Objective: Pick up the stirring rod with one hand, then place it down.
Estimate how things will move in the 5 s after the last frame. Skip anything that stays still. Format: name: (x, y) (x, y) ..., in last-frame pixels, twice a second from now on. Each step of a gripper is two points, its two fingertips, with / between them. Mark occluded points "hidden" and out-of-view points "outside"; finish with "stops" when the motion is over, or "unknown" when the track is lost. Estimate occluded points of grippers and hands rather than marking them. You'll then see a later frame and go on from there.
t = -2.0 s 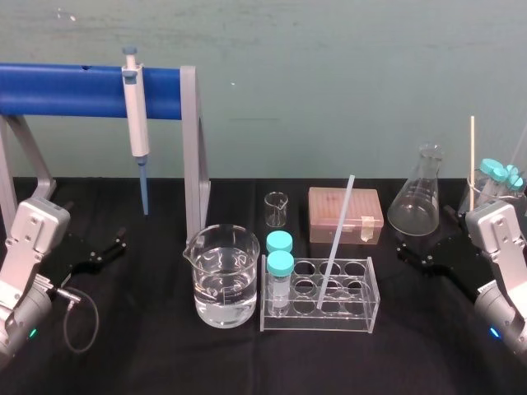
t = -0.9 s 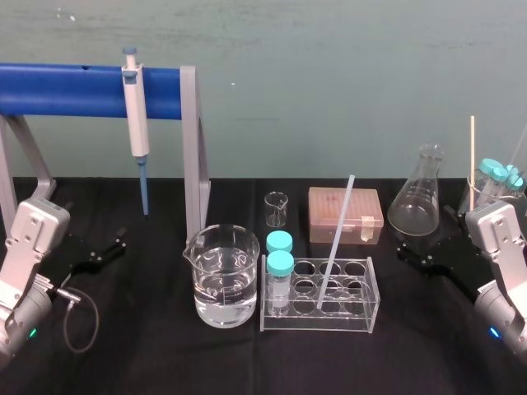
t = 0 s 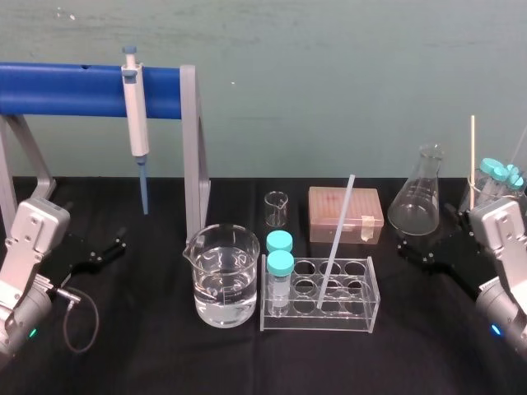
white stirring rod: (336, 242) (336, 242) (336, 242) (336, 242) (336, 242) (336, 242) (337, 242) (338, 242) (335, 239) (330, 233) (329, 227)
robot's right gripper: (397, 231)/(442, 208) (366, 214)/(406, 203) (333, 216)/(369, 209) (311, 211)/(346, 203) (314, 211)/(350, 202) (316, 210)/(346, 203) (326, 208)/(339, 205) (332, 208)/(336, 207) (332, 200)/(336, 199) (321, 200)/(325, 199) (313, 200)/(317, 197)

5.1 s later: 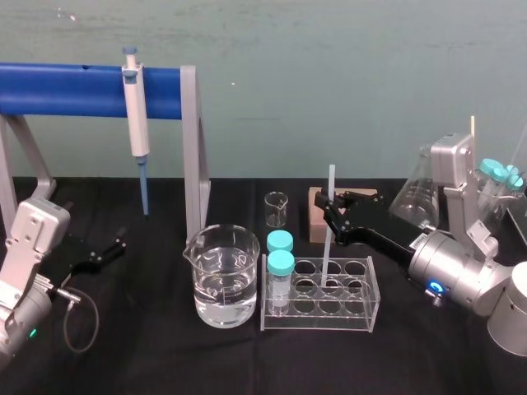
white stirring rod: (329, 225) (356, 173) (364, 162) (373, 151) (381, 140) (379, 141) (377, 142) (375, 143) (376, 143) (370, 153) (364, 163)
robot's right gripper: (314, 196)/(318, 194) (345, 142)/(349, 140) (373, 105)/(377, 103) (372, 105)/(376, 102) (370, 107)/(374, 105) (368, 109)/(372, 107) (365, 110)/(370, 108) stops

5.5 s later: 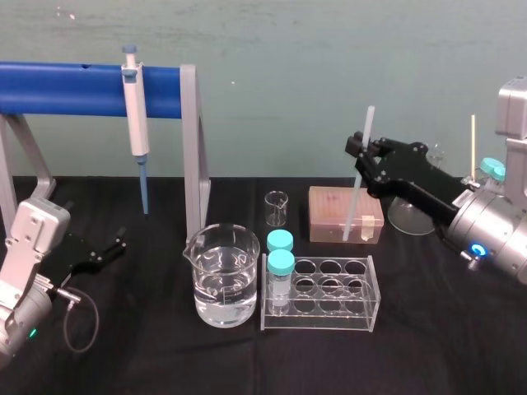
white stirring rod: (358, 174) (349, 192) (343, 203) (340, 209) (338, 221) (337, 232) (333, 236) (329, 237) (326, 238) (324, 241) (324, 242)
robot's right gripper: (345, 143)/(349, 140) (334, 166)/(338, 163) (329, 173)/(333, 170) (326, 178)/(330, 176) (325, 193)/(329, 190) (324, 204)/(328, 201) (323, 209)/(327, 207) (323, 211)/(327, 209) (315, 213)/(330, 204) (310, 213)/(344, 195) (395, 193)/(442, 185)

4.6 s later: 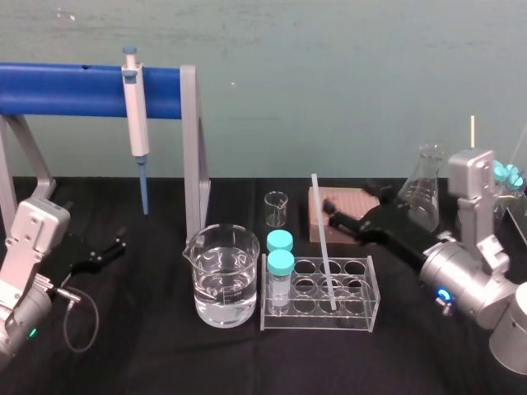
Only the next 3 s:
robot's right gripper: (323, 202)/(361, 185) (399, 201)/(446, 194) stops

